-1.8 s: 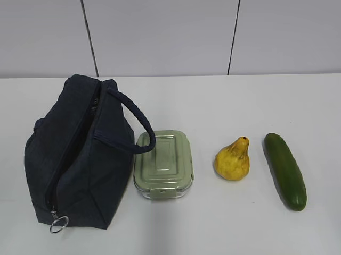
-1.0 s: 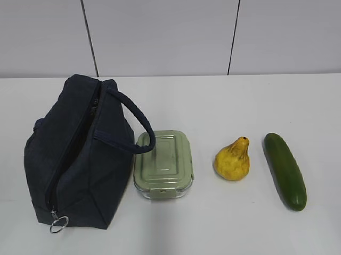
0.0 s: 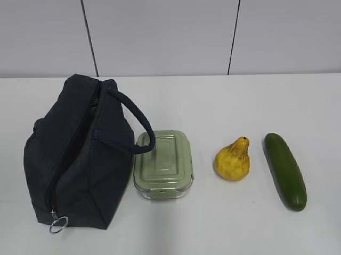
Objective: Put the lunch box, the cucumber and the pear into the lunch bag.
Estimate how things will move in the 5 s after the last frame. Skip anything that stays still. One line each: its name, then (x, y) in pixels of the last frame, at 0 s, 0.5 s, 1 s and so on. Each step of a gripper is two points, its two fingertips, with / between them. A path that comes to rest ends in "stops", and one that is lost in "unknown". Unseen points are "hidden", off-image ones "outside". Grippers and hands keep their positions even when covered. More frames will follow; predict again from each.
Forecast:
green cucumber: (286, 172) (286, 172) (286, 172) (286, 172) (286, 172) (286, 172) (286, 172) (288, 154) (290, 136) (240, 106) (144, 73)
robot's left gripper: outside outside (12, 154)/(26, 159) (31, 150)/(44, 155) (47, 153)/(47, 154) stops
robot's right gripper: outside outside outside (328, 187)/outside (309, 158)/(335, 157) (285, 159)/(317, 159) (274, 163)/(304, 162) (273, 174)/(300, 173) (285, 167)/(304, 165) (245, 94)/(263, 100) (127, 73)/(148, 81)

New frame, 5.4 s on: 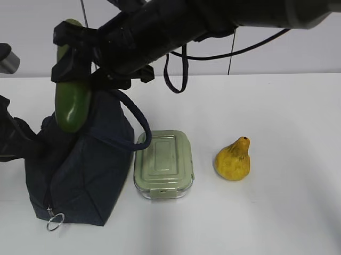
navy lunch bag: (81, 152) (83, 152) (85, 152) (88, 150) (86, 151) (83, 152) (82, 152) stops
green-lidded lunch box: (164, 164) (164, 164) (169, 164) (178, 164) stops
green cucumber: (72, 76) (89, 101) (102, 117) (112, 126) hidden hidden hidden hidden hidden hidden hidden
robot's right gripper: (61, 74)/(85, 82) (62, 92)/(84, 99) (105, 132)/(126, 132) (101, 134)/(126, 133) (92, 134)/(123, 132) (94, 89)/(126, 83) (164, 78)/(191, 70) (222, 119)/(247, 112) (235, 145)/(259, 136) (230, 144)/(252, 136) (232, 153)/(246, 148)

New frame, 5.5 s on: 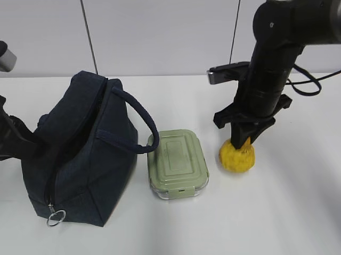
yellow pear: (237, 154) (194, 87) (102, 92) (87, 113) (92, 128) hidden hidden hidden hidden hidden hidden
robot's right gripper: (237, 143)/(244, 140) (199, 71)/(207, 69) (97, 78)/(107, 75) (77, 100)/(87, 97) (94, 129)/(107, 122) (82, 103)/(111, 91) (194, 98)/(214, 103) (207, 125)/(223, 134) (199, 136)/(212, 145) (191, 148)/(204, 157) (190, 149)/(203, 157)

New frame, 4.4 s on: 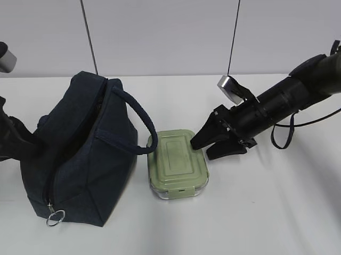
navy lunch bag: (79, 152) (79, 152) (79, 152) (79, 152) (79, 152) (79, 152) (80, 153) (86, 154) (90, 152) (84, 152) (84, 151)
green-lidded lunch box: (178, 164) (178, 164) (174, 165) (176, 159) (190, 132) (170, 63) (66, 56) (102, 112) (118, 130) (98, 135) (90, 143)
yellow pear: hidden hidden hidden hidden hidden hidden hidden (74, 177) (74, 178) hidden (67, 181)
robot's right gripper: (193, 146)/(206, 154) (190, 149)/(203, 157) (185, 155)/(199, 164) (181, 158)/(190, 164) (208, 127)/(217, 133) (182, 47)/(194, 55) (73, 42)/(94, 50) (125, 115)/(142, 114) (129, 125)/(147, 123) (82, 110)/(109, 109) (96, 105)/(125, 101)

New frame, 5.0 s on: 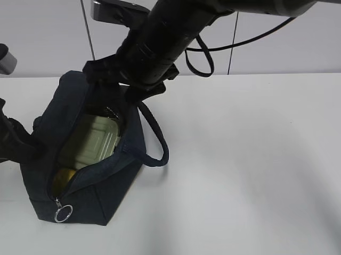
navy lunch bag: (84, 151) (84, 151) (88, 151) (103, 149) (132, 149) stops
green-lidded lunch box: (90, 143) (89, 144) (92, 144) (107, 143) (136, 141) stops
yellow pear: (67, 181) (67, 181) (71, 180) (85, 177) (111, 174) stops
robot's left gripper: (42, 152)/(42, 152) (42, 152)/(42, 152) (42, 152)/(42, 152) (69, 138)/(69, 138) (92, 136)/(96, 138) (68, 100)/(83, 106) (14, 130)/(31, 139) (10, 137)/(26, 148) (11, 145)/(27, 156) (13, 154)/(27, 165) (13, 154)/(27, 165)
robot's right gripper: (96, 105)/(125, 101) (116, 112)/(142, 108) (132, 122)/(133, 121) (167, 128)/(167, 128) (177, 131)/(182, 129) (162, 98)/(191, 87) (104, 173)/(138, 143) (99, 160)/(127, 137) (124, 231)/(145, 209) (107, 240)/(127, 220) (94, 226)/(114, 209)

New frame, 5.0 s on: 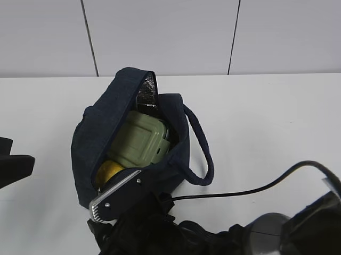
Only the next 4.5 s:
robot's left gripper: (13, 154)/(27, 165) (13, 154)/(27, 166) (12, 155)/(26, 167) (11, 155)/(26, 168) (11, 155)/(25, 168) (11, 154)/(25, 166) (15, 169)/(28, 181) (48, 186)/(58, 195) (54, 152)/(62, 159) (68, 133)/(76, 138)
robot's right gripper: (93, 226)/(114, 209) (81, 217)/(102, 201) (93, 219)/(112, 203) (94, 216)/(110, 203) (103, 204)/(103, 204) (97, 200)/(97, 200) (94, 176)/(94, 176) (91, 180)/(91, 180) stops

